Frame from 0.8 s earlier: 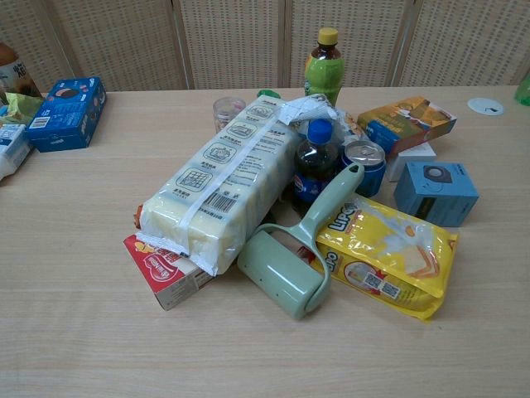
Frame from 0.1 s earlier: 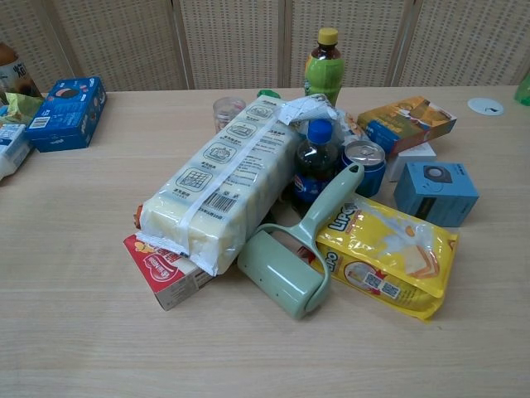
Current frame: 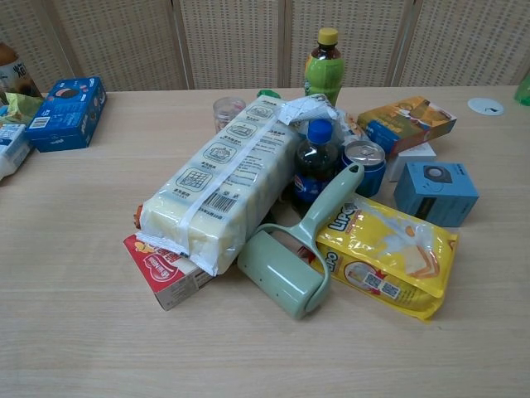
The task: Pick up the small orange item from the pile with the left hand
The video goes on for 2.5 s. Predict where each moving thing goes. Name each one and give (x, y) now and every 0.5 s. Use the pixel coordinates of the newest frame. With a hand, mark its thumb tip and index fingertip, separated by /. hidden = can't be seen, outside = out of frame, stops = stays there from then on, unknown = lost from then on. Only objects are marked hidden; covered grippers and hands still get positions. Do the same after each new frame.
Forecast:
small orange snack packet: (157, 214) (157, 214) (157, 214) hidden (168, 154) (97, 49)
large white food package: (224, 182) (224, 182) (224, 182) (227, 182) (234, 186) (235, 187)
red and white biscuit box: (179, 259) (179, 259) (179, 259) (182, 262) (189, 271) (190, 273)
green lint roller: (296, 248) (296, 248) (296, 248) (300, 249) (313, 255) (317, 256)
left robot hand: outside (98, 222)/(152, 148) (120, 229)/(172, 158) (152, 230)/(192, 172) (156, 199)/(184, 141) (92, 94)/(119, 26)

